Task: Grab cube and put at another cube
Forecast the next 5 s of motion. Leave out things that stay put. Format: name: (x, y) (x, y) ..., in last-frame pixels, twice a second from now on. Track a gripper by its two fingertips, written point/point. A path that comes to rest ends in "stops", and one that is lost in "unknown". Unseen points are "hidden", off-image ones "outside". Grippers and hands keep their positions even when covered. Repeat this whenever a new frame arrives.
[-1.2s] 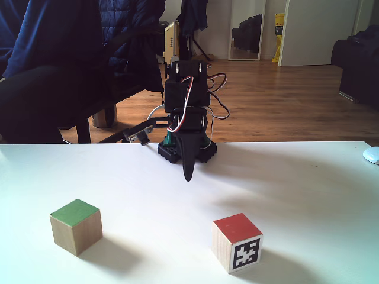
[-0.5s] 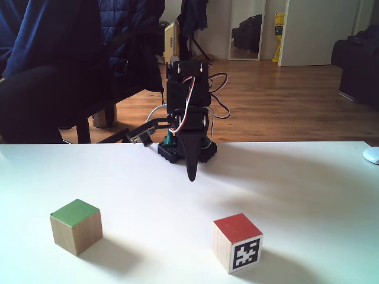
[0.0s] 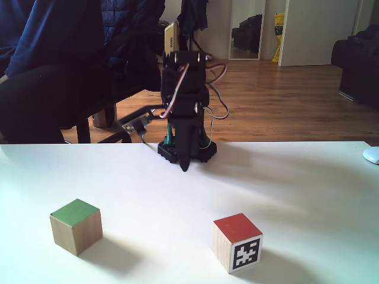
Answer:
green-topped wooden cube: (76, 227) (76, 227) (76, 227) (76, 227) (76, 227) (76, 227) (77, 226) (77, 226) (78, 224) (148, 174) (197, 168)
gripper: (187, 172)/(186, 171) (152, 170)/(136, 172) (124, 163)/(89, 170) (100, 179)/(55, 195) (91, 203)/(43, 226) (101, 211)/(57, 236) (100, 220)/(57, 247) (92, 226)/(59, 246) (93, 222)/(66, 239) (152, 177)/(133, 189) (231, 148)/(229, 158)

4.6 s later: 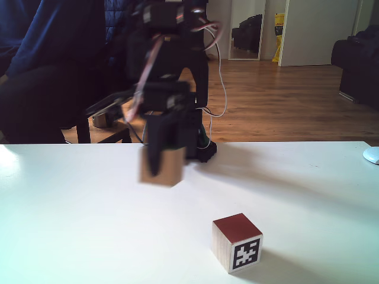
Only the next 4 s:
green-topped wooden cube: (162, 164) (205, 169) (241, 178) (237, 196) (237, 205) (239, 209) stops
gripper: (170, 168)/(155, 178) (235, 152)/(233, 164) (244, 175)/(241, 191) (240, 194)/(234, 213) (242, 200)/(236, 220) (246, 197)/(238, 236) (246, 125)/(245, 134) (184, 91)/(174, 65) (183, 154)/(183, 154)

